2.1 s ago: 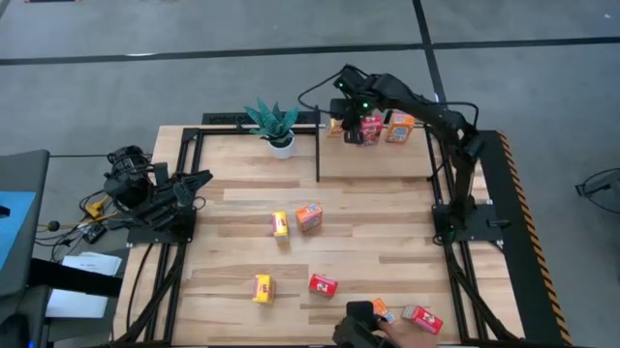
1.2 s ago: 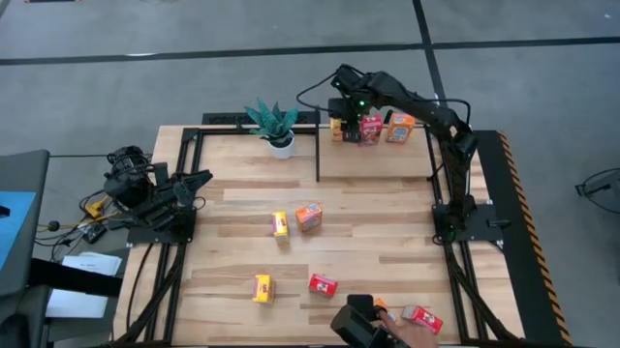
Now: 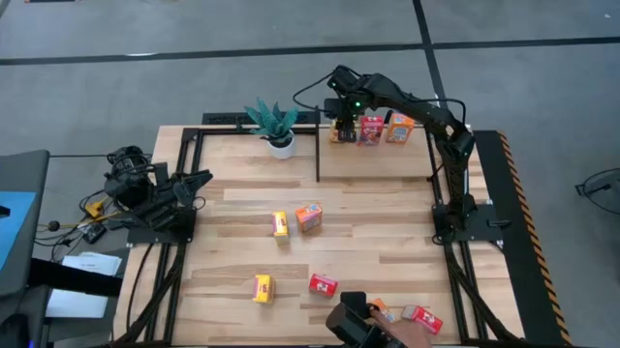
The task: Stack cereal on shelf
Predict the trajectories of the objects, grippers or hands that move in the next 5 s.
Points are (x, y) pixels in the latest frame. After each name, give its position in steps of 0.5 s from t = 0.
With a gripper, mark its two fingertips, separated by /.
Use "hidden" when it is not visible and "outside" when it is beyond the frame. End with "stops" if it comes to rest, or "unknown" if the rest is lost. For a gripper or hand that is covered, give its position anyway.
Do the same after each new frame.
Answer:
robot's right gripper: (336, 128)/(336, 118) (334, 130)/(334, 119) (333, 130)/(333, 117) (334, 122)/(334, 106) (351, 123)/(353, 107) (384, 163)/(386, 155) (419, 227)/(425, 218) (400, 280)/(405, 262) (386, 319)/(395, 303) (383, 324)/(392, 307) (375, 319)/(385, 303)

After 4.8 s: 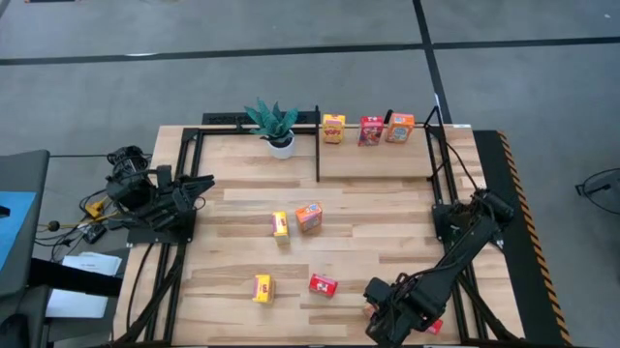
orange cereal box: (380, 314) (378, 313) (379, 310) hidden hidden (394, 145) (401, 144) stops
robot's left gripper: (213, 174)/(213, 181) (213, 175)/(213, 181) (213, 175)/(213, 182) (213, 174)/(213, 181) (211, 172)/(213, 180) (210, 170)/(213, 178) (209, 168)/(212, 175) (207, 165)/(212, 171) stops
robot's right gripper: (377, 319)/(387, 302) (373, 317)/(384, 301) (374, 312)/(382, 300) (372, 281)/(375, 269) (384, 193)/(386, 182) (389, 153)/(389, 143) (398, 146)/(399, 137) (398, 151)/(397, 142) (398, 152)/(397, 142) (400, 153)/(399, 138) (410, 147)/(413, 131)

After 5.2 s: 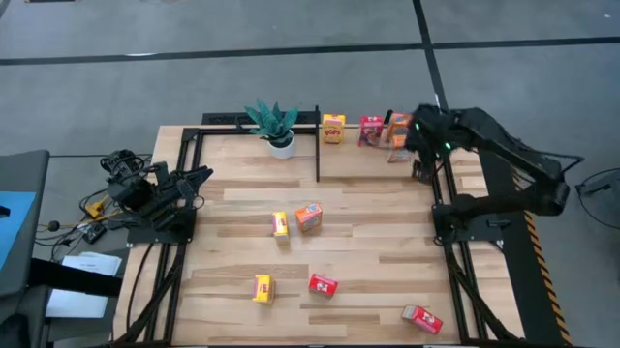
red cereal box: (422, 319) (422, 319) hidden hidden (422, 319) (422, 319) (422, 319) hidden hidden (395, 230) (388, 206)
robot's right gripper: (414, 168)/(419, 154) (422, 252)/(432, 240) (412, 320)/(423, 307) (418, 318)/(428, 303) (430, 340)/(440, 324) (425, 332)/(440, 311) (422, 334)/(437, 313) (419, 336)/(429, 320) (414, 326)/(418, 317) (411, 265)/(412, 254) (398, 188)/(400, 178)

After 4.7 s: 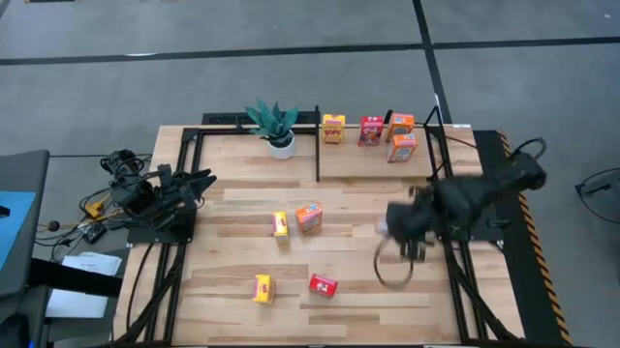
red cereal box: (395, 230) (384, 190) (372, 156) (371, 151) stops
robot's left gripper: (210, 169)/(215, 176) (209, 167)/(214, 174) (208, 166)/(213, 172) (207, 166)/(213, 172) (207, 166)/(213, 172) (207, 166)/(213, 172) (207, 166)/(213, 172) (207, 166)/(213, 172) (208, 167)/(214, 174) (214, 173)/(218, 182) (218, 179)/(220, 187)
robot's right gripper: (404, 231)/(406, 222) (388, 171)/(388, 162) (376, 161)/(375, 152) (378, 153)/(376, 145) (377, 154)/(376, 146) (378, 154)/(376, 141) (379, 151)/(378, 138) (375, 136)/(376, 120) (351, 188)/(351, 173) (346, 251)/(351, 232) (336, 283)/(339, 262)

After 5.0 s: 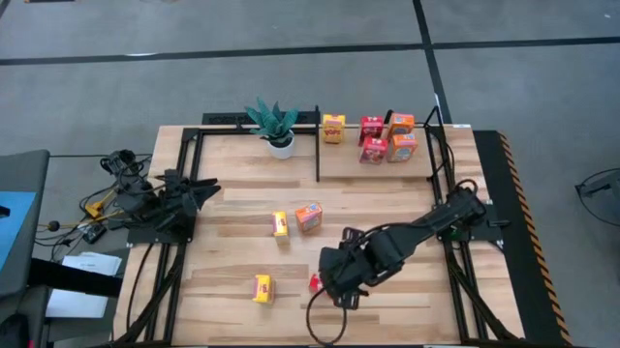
yellow Pops cereal box: (281, 227) (281, 227) (281, 227) (281, 227) (281, 227) (281, 227) (284, 228) (286, 229) (289, 230) hidden (303, 237)
robot's left gripper: (218, 179)/(220, 187) (223, 190)/(222, 198) (225, 195)/(222, 203) (224, 195)/(224, 204) (228, 200)/(230, 209) (242, 209)/(252, 222) (253, 207)/(265, 219) (270, 221)/(279, 233) (279, 229)/(288, 239) (289, 237)/(298, 250) (280, 238)/(287, 253)
robot's right gripper: (336, 283)/(339, 262) (305, 278)/(305, 258) (311, 211)/(310, 191) (286, 221)/(282, 203) (284, 222)/(280, 204) (298, 205)/(297, 184) (303, 217)/(302, 197) (303, 222)/(303, 201) (301, 223)/(304, 203) (298, 241)/(299, 222) (305, 247)/(307, 227)

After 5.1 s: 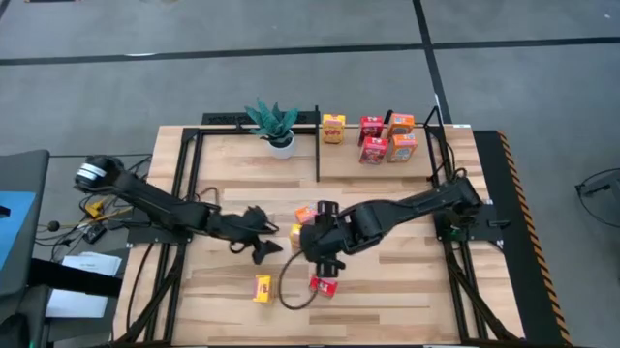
yellow Pops cereal box: (303, 237) (303, 237) (303, 237) (303, 236) (301, 235) (300, 236) (301, 235) (306, 232) (314, 219) (333, 163) (339, 144)
robot's left gripper: (276, 233)/(283, 248) (258, 209)/(262, 224) (255, 207)/(258, 222) (254, 207)/(258, 222) (254, 206)/(258, 221) (254, 206)/(258, 221) (253, 206)/(258, 221) (253, 206)/(258, 221) (253, 204)/(258, 219) (252, 199)/(258, 213) (250, 187)/(257, 200)
robot's right gripper: (311, 249)/(312, 230) (312, 241)/(316, 223) (305, 242)/(309, 225) (302, 243)/(306, 226) (302, 239)/(306, 223) (302, 242)/(307, 225) (302, 239)/(307, 224) (304, 239)/(306, 229) (319, 221)/(321, 210) (347, 146)/(351, 136) (341, 143)/(344, 132)

